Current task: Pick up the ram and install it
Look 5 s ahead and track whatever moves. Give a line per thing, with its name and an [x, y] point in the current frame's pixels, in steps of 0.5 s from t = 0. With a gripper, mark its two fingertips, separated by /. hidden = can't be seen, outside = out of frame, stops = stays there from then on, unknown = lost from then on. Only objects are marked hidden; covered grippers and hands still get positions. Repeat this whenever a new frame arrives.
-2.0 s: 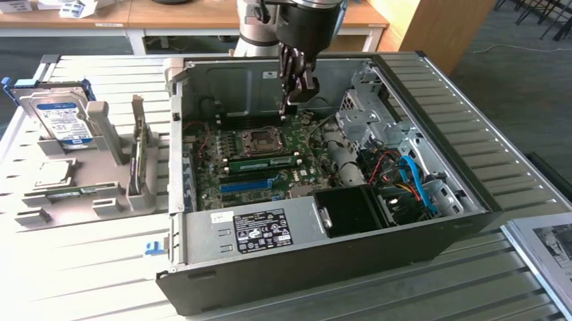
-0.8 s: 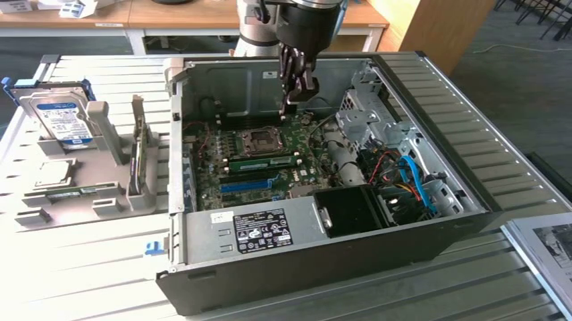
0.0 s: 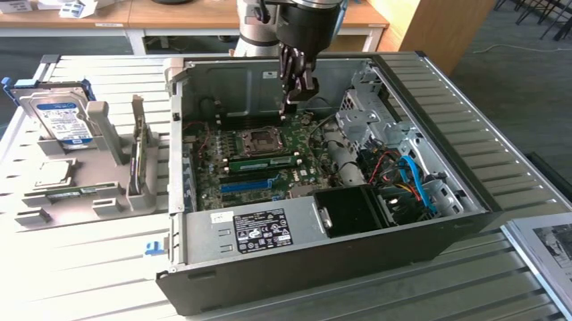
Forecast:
black robot gripper: [282, 113]/[289, 113] [288, 113]/[294, 113] [293, 112]/[299, 112] [298, 111]/[304, 111] [301, 112]/[307, 112] [299, 115]/[306, 115] [299, 119]/[306, 119] [299, 123]/[306, 123] [299, 127]/[306, 127] [299, 130]/[305, 130] [298, 134]/[304, 134]

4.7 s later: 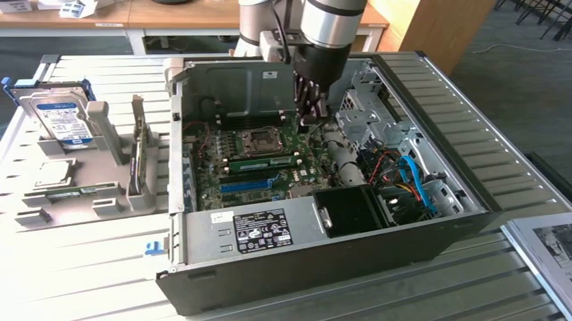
black robot gripper: [299, 132]/[305, 132] [298, 136]/[304, 136] [298, 140]/[303, 140] [297, 143]/[303, 143] [296, 147]/[301, 147] [295, 150]/[301, 150] [295, 153]/[300, 153] stops

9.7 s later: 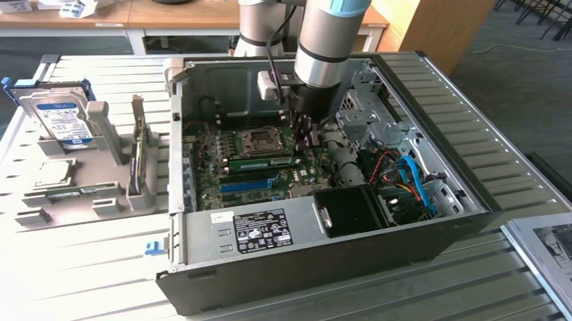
black robot gripper: [295, 154]/[300, 154] [295, 153]/[301, 153] [295, 152]/[301, 152] [296, 152]/[301, 152] [296, 151]/[301, 151] [291, 151]/[296, 151] [286, 152]/[292, 152] [282, 152]/[287, 152] [275, 153]/[281, 153] [266, 153]/[272, 153] [259, 154]/[265, 154]

